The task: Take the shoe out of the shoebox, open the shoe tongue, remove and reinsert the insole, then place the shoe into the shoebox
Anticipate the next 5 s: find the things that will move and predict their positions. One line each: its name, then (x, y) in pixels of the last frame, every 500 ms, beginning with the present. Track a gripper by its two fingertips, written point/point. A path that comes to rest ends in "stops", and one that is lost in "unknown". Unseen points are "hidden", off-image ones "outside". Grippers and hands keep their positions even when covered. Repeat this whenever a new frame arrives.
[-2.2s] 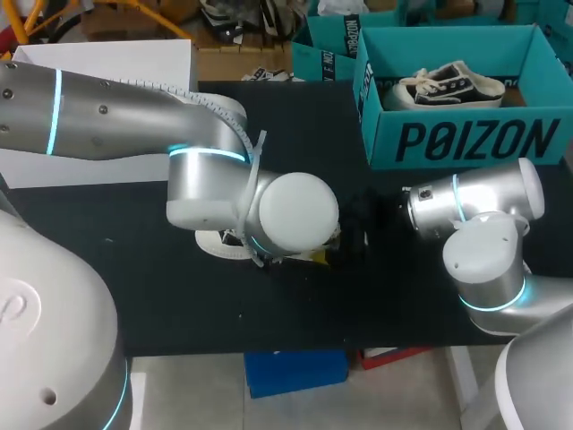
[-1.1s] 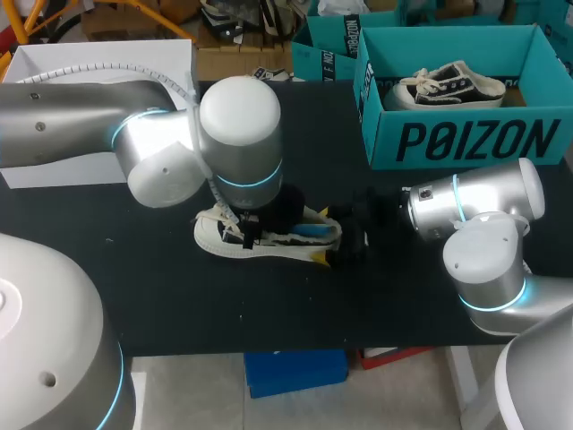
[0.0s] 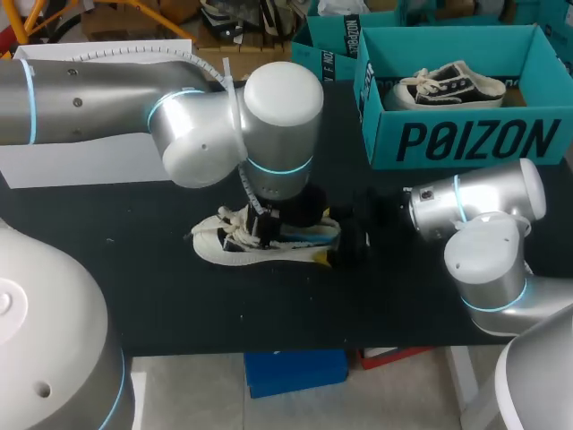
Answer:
blue and white insole: (271, 237) (278, 234) (284, 234) (285, 234) (286, 235) (287, 234) (290, 230) (295, 215) (304, 194) (305, 198) (298, 199)
robot's left gripper: (275, 227)/(270, 250) (283, 232)/(283, 234) (289, 233)/(286, 243) (297, 223)/(290, 248) (315, 230)/(308, 249) (323, 232)/(319, 244) (325, 234)/(324, 237) (318, 206)/(317, 208) (320, 174)/(319, 176) (317, 175)/(316, 177) (307, 170)/(307, 171)

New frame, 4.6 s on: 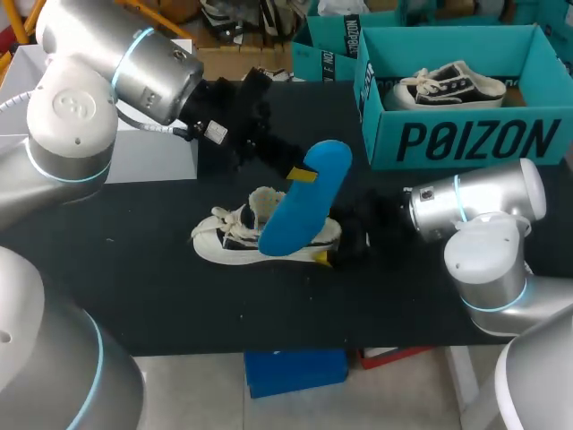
blue and white insole: (304, 200) (295, 198) (299, 188) (308, 179) (316, 170) stops
robot's left gripper: (316, 176)/(316, 178) (300, 165)/(299, 167) (295, 148)/(295, 148) (302, 139)/(301, 140) (303, 133)/(303, 134) stops
robot's right gripper: (311, 256)/(314, 226) (311, 256)/(314, 226) (311, 256)/(314, 226) (311, 256)/(314, 226) (311, 256)/(314, 226) (314, 258)/(317, 224) (332, 248)/(333, 213) (333, 237)/(332, 203) (328, 229)/(324, 195) (323, 228)/(318, 194) (314, 228)/(310, 194)

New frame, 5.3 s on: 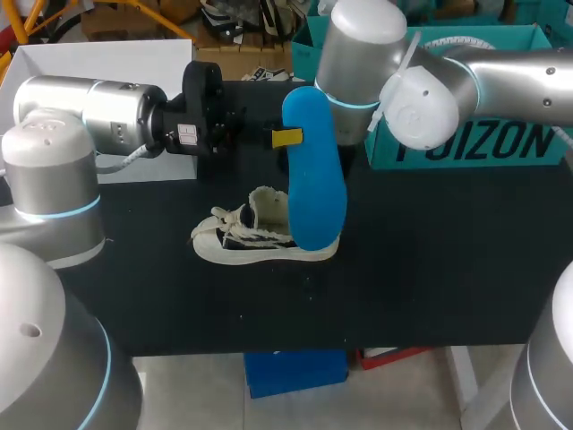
robot's right gripper: (313, 230)/(309, 196) (318, 230)/(316, 195) (329, 234)/(329, 198) (339, 243)/(341, 206) (346, 248)/(348, 211) (345, 248)/(348, 211) (348, 243)/(348, 205) (338, 223)/(332, 186) (313, 217)/(307, 183) (293, 222)/(286, 190) (285, 223)/(280, 197)

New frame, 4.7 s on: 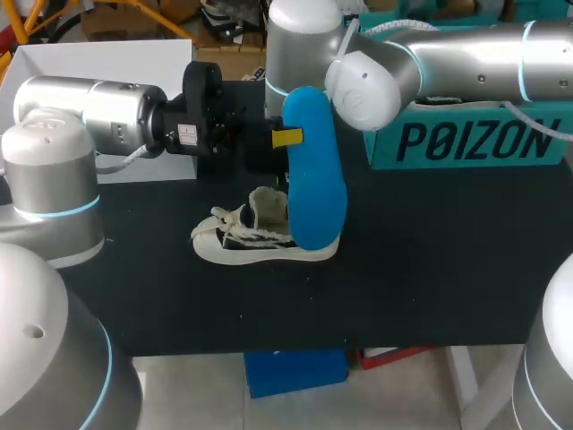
black and white canvas sneaker: (266, 233) (266, 231) (268, 226) (274, 212) (289, 183) (293, 180) (290, 189) (289, 205) (292, 215) (295, 225) (295, 225)
robot's right gripper: (288, 223)/(282, 192) (284, 219)/(280, 201) (282, 210)/(282, 210) (288, 192)/(288, 191) (305, 166)/(305, 165) (307, 166)/(308, 166) (304, 182)/(305, 182) (304, 208)/(305, 208) (309, 225)/(309, 225) (306, 226)/(316, 226) (297, 210)/(339, 210)

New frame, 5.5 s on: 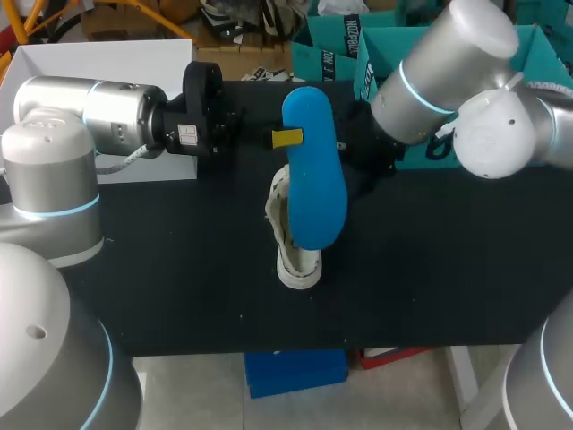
robot's left gripper: (302, 133)/(302, 134) (302, 133)/(302, 134) (302, 133)/(302, 134) (302, 133)/(302, 134) (302, 133)/(302, 134) (302, 133)/(302, 134) (302, 133)/(302, 134) (304, 135)/(303, 136) (314, 139)/(313, 142) (317, 170)/(316, 173) (310, 181)/(309, 184)
robot's right gripper: (307, 190)/(345, 196) (313, 177)/(345, 186) (314, 177)/(346, 187) (319, 161)/(346, 178) (328, 157)/(348, 184) (337, 156)/(346, 187) (342, 152)/(347, 183) stops

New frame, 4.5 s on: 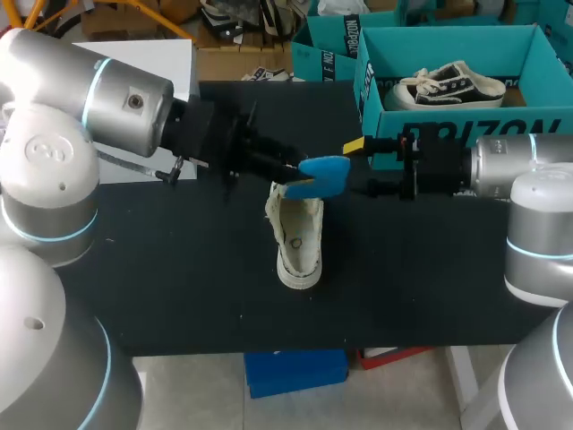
blue and white insole: (318, 178) (311, 179) (318, 187) (308, 211) (293, 214) (301, 218) (312, 218) (304, 218) (301, 204) stops
robot's left gripper: (317, 170)/(316, 173) (310, 181)/(309, 184) (320, 197)/(319, 199) (308, 236)/(307, 238) (289, 246)/(289, 248) (296, 247)/(295, 249) (309, 252)/(309, 254) (305, 253)/(305, 254) (302, 238)/(301, 239) stops
robot's right gripper: (343, 152)/(348, 183) (343, 152)/(347, 183) (342, 152)/(347, 183) (343, 152)/(347, 183) (343, 152)/(347, 183) (343, 152)/(347, 183) (342, 152)/(347, 183) (343, 151)/(347, 183) (343, 152)/(347, 183) (343, 152)/(347, 183) (329, 163)/(332, 194)

